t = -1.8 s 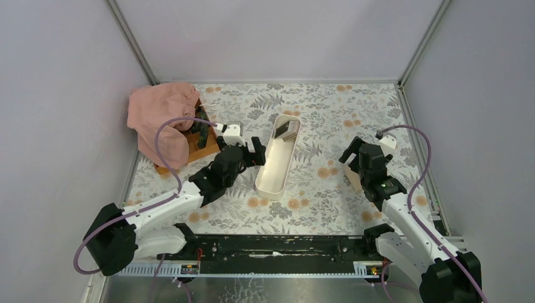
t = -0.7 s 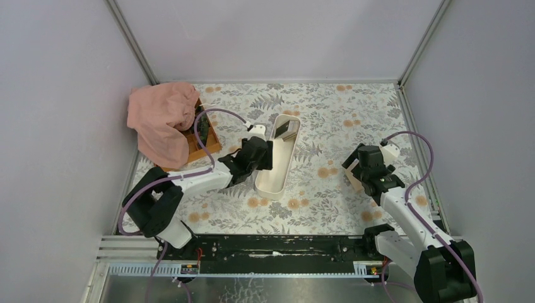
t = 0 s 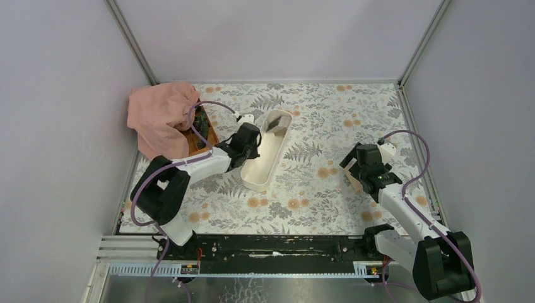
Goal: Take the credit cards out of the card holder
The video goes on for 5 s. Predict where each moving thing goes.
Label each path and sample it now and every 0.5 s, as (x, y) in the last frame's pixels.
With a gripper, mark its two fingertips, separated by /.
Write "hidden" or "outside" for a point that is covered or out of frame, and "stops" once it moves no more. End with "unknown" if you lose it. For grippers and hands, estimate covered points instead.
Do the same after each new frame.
white oblong tray: (267, 150) (252, 142) stops
beige card holder: (359, 176) (359, 176) (359, 176) (358, 176) (347, 170) (333, 162) (329, 160) (329, 160) (329, 160) (324, 162) (318, 164)
robot's left gripper: (254, 150)/(254, 150) (241, 146)/(241, 146) (224, 142)/(246, 139) (271, 141)/(293, 143) (271, 149)/(292, 152) (275, 150)/(295, 154) (279, 158)/(299, 163) (280, 162)/(299, 168) (280, 163)/(298, 169) stops
robot's right gripper: (347, 161)/(365, 175) (347, 161)/(366, 174) (355, 160)/(373, 176) (362, 171)/(377, 189) (345, 162)/(357, 175) (322, 168)/(336, 178) (335, 156)/(345, 160) (329, 159)/(347, 164) (328, 158)/(339, 161) (333, 158)/(333, 158) (323, 158)/(323, 158)

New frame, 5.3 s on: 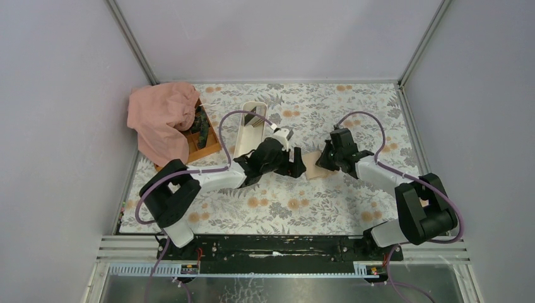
robot's left gripper: (290, 165)/(306, 170) (295, 168)/(305, 170) (294, 168)/(305, 169) (295, 166)/(305, 167) (288, 167)/(302, 169) (282, 166)/(301, 168) (287, 167)/(305, 170) (294, 167)/(313, 170) (299, 164)/(318, 168) stops
robot's right gripper: (317, 163)/(317, 163) (311, 166)/(311, 166) (309, 166)/(309, 166) (306, 165)/(306, 165) (306, 161)/(306, 161) (309, 160)/(309, 160) (310, 160)/(310, 160) (311, 159)/(314, 160) (324, 157)/(331, 161) (337, 155)/(337, 155) (330, 169)/(330, 169)

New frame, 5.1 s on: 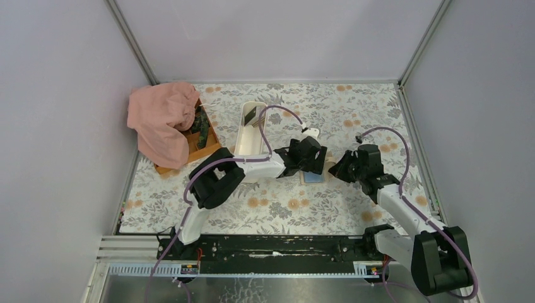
robot's left gripper: (301, 161)/(320, 166) (291, 161)/(311, 166) (280, 161)/(300, 164) (277, 158)/(297, 161) (276, 158)/(296, 161) (275, 159)/(295, 162) (276, 159)/(296, 163) (289, 164)/(295, 165) (304, 169)/(304, 169) (313, 176)/(313, 176) (315, 175)/(315, 175)
robot's right gripper: (330, 170)/(330, 170) (330, 174)/(330, 174) (317, 159)/(326, 160) (309, 164)/(327, 162) (302, 172)/(318, 167) (307, 170)/(315, 168) (308, 168)/(313, 167) (316, 170)/(316, 170) (316, 171)/(316, 171) (313, 171)/(317, 170) (316, 164)/(327, 164)

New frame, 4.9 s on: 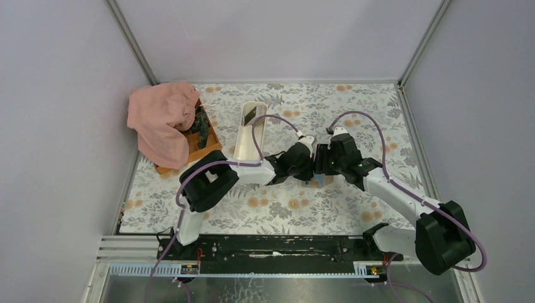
robot's left gripper: (314, 175)/(314, 175) (323, 175)/(323, 175) (325, 178)/(327, 178) (308, 173)/(319, 177) (301, 176)/(309, 178) (304, 176)/(306, 177) (305, 176)/(306, 176) (302, 175)/(312, 177) stops
robot's right gripper: (313, 167)/(325, 166) (326, 161)/(337, 162) (330, 160)/(338, 161) (322, 168)/(322, 168) (316, 173)/(321, 174) (316, 174)/(317, 174) (314, 172)/(315, 172) (314, 174)/(318, 175) stops

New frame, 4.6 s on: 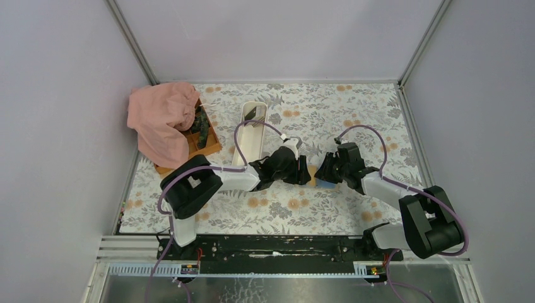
robot's left gripper: (300, 176)/(310, 178) (302, 177)/(312, 179) (304, 177)/(313, 179) (304, 178)/(314, 179) (304, 178)/(314, 179) (307, 175)/(316, 177) (308, 176)/(317, 177) (309, 175)/(319, 176) (313, 175)/(323, 177) (315, 177)/(326, 178) (322, 175)/(329, 175)
robot's right gripper: (315, 175)/(319, 176) (316, 176)/(319, 177) (315, 176)/(320, 177) (320, 169)/(325, 170) (333, 176)/(334, 177) (331, 176)/(331, 176) stops

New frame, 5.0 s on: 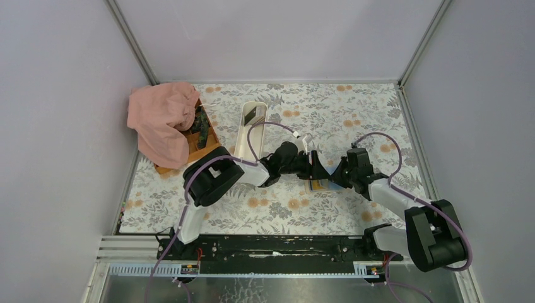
robot's left gripper: (321, 175)/(329, 175) (323, 173)/(331, 173) (330, 166)/(339, 167) (317, 171)/(322, 171) (315, 177)/(315, 177) (309, 176)/(309, 176) stops
robot's right gripper: (330, 178)/(330, 178) (334, 177)/(338, 178) (350, 167)/(355, 171) (336, 172)/(340, 173) (323, 172)/(332, 176) (319, 175)/(326, 178) (316, 178)/(321, 180) (316, 179)/(320, 181) (317, 177)/(320, 178) stops

